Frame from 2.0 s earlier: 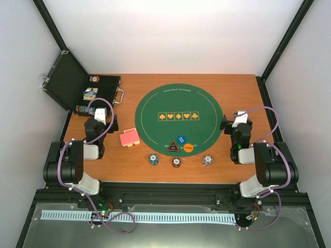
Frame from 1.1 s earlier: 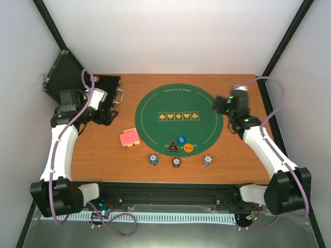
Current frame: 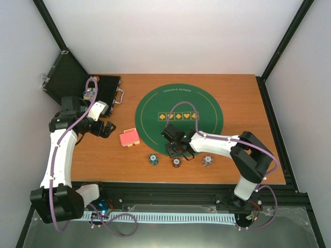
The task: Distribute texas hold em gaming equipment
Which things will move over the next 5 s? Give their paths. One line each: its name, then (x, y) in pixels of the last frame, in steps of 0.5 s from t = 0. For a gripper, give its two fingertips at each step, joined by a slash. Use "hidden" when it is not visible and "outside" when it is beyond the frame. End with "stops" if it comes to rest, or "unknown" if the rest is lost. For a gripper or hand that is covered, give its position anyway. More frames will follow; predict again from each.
robot's right gripper: (170, 151)/(178, 147) (171, 150)/(179, 147) (172, 153)/(180, 150) (169, 149)/(175, 147) (158, 136)/(162, 134) (150, 120)/(154, 119) (160, 126)/(171, 122) (178, 147)/(190, 143) (179, 144)/(188, 141) (179, 140)/(186, 138) (179, 128)/(184, 127)

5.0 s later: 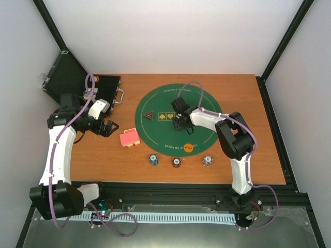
orange round blind button: (188, 148) (188, 148) (188, 148) (188, 148) hidden hidden hidden (198, 143) hidden hidden hidden
robot's right gripper: (179, 126)/(184, 124) (177, 107)/(182, 106) (177, 109)/(187, 107) (180, 143)/(192, 140) (181, 150)/(193, 146) (185, 149)/(195, 146) (193, 144)/(202, 141) (164, 141)/(180, 134) (149, 159)/(162, 150) (148, 161)/(160, 153) (150, 162)/(159, 155)

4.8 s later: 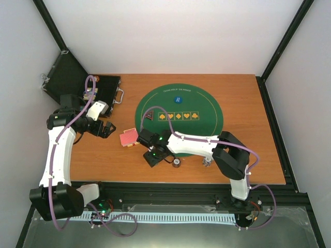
robot's right gripper: (150, 162)/(159, 155) (151, 160)/(157, 156) (150, 159)/(156, 154) (145, 132)/(152, 129) (150, 128)/(156, 125) (150, 130)/(157, 127) (149, 128)/(159, 123) (148, 154)/(161, 145) (148, 159)/(159, 151) (148, 161)/(158, 154) (149, 160)/(156, 155)

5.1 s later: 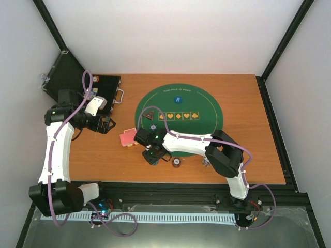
robot's left gripper: (98, 118)/(115, 124) (98, 118)/(115, 124) (99, 118)/(115, 124) (100, 115)/(116, 121) (102, 115)/(117, 121) (102, 115)/(117, 121) (101, 112)/(116, 118) (91, 114)/(107, 116) (93, 120)/(108, 122) stops
robot's right gripper: (149, 160)/(156, 155) (147, 154)/(153, 150) (165, 111)/(172, 109) (181, 107)/(187, 105) (181, 107)/(187, 106) (178, 107)/(187, 105) (177, 105)/(190, 102) (148, 151)/(162, 142) (146, 159)/(158, 151) (149, 161)/(159, 154) (150, 161)/(157, 156)

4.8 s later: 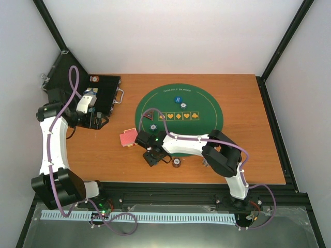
robot's right gripper: (150, 161)/(158, 155) (150, 160)/(157, 156) (148, 156)/(154, 151) (169, 140)/(176, 137) (181, 139)/(188, 137) (184, 142)/(191, 140) (183, 142)/(191, 140) (183, 142)/(191, 140) (172, 145)/(185, 139) (170, 163)/(183, 155) (170, 163)/(181, 157)

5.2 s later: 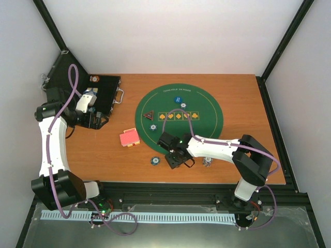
robot's right gripper: (171, 163)/(180, 158) (173, 162)/(179, 158) (164, 143)/(171, 140) (159, 118)/(165, 116) (156, 120)/(162, 118) (155, 121)/(161, 118) (156, 116)/(165, 113) (166, 147)/(179, 140) (168, 160)/(182, 154) (171, 163)/(182, 157) (172, 161)/(179, 158)

